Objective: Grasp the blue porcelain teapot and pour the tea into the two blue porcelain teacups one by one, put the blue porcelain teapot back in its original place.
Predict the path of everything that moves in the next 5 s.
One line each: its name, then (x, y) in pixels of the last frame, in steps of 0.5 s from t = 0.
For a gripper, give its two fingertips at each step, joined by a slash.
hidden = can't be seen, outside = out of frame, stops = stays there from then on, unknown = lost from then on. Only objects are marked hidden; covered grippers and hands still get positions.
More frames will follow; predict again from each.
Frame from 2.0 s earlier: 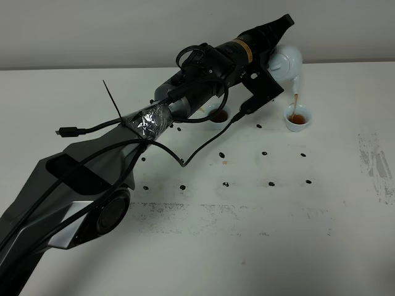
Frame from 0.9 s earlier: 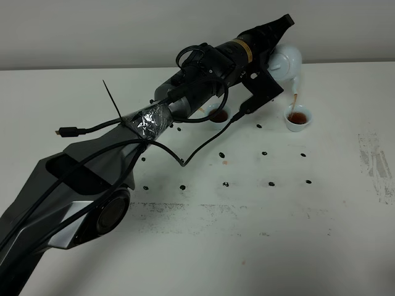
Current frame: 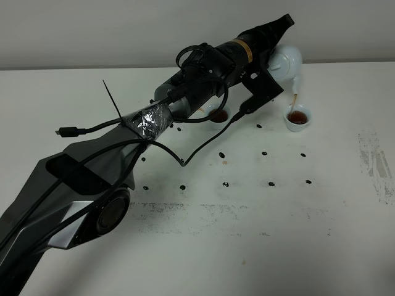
pale blue porcelain teapot: (285, 64) (285, 64) (288, 60) (281, 52) (279, 70) (286, 108) (294, 142) (297, 144) (293, 111) (284, 67) (256, 102)
black robot gripper: (270, 52)/(273, 46) (270, 52)/(273, 46) (270, 53)/(273, 47) (262, 58)/(260, 52) (259, 83)/(255, 78) (267, 122)/(262, 118) (276, 156)/(271, 152) (280, 159)/(275, 155) (276, 126)/(271, 122) (266, 83)/(261, 79) (237, 119)/(232, 115)

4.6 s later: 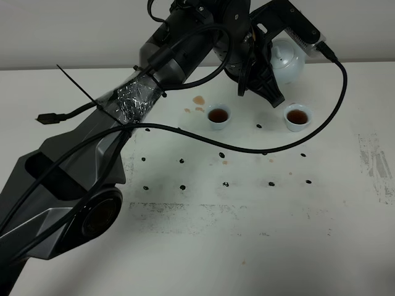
pale blue porcelain teapot: (283, 62) (251, 106) (196, 117) (146, 127) (117, 145) (109, 146) (101, 145) (101, 143) (104, 145) (108, 148) (104, 153)
black robot gripper: (265, 78)/(260, 73) (232, 123)/(227, 119) (178, 135)/(173, 131) (130, 146)/(124, 143) (102, 165)/(96, 162) (95, 166)/(89, 163) (88, 166)/(82, 163) (87, 164)/(82, 161) (90, 165)/(84, 162) (92, 167)/(87, 164) (90, 173)/(84, 170)

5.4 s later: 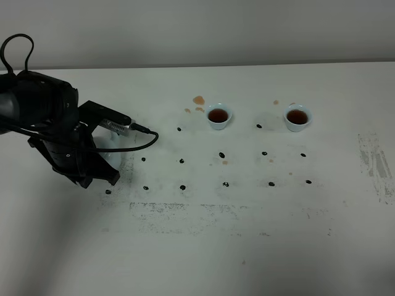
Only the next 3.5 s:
black robot gripper: (89, 173)/(82, 170) (94, 178)/(75, 169) (91, 188)/(65, 180) (42, 175)/(5, 170) outside outside outside outside

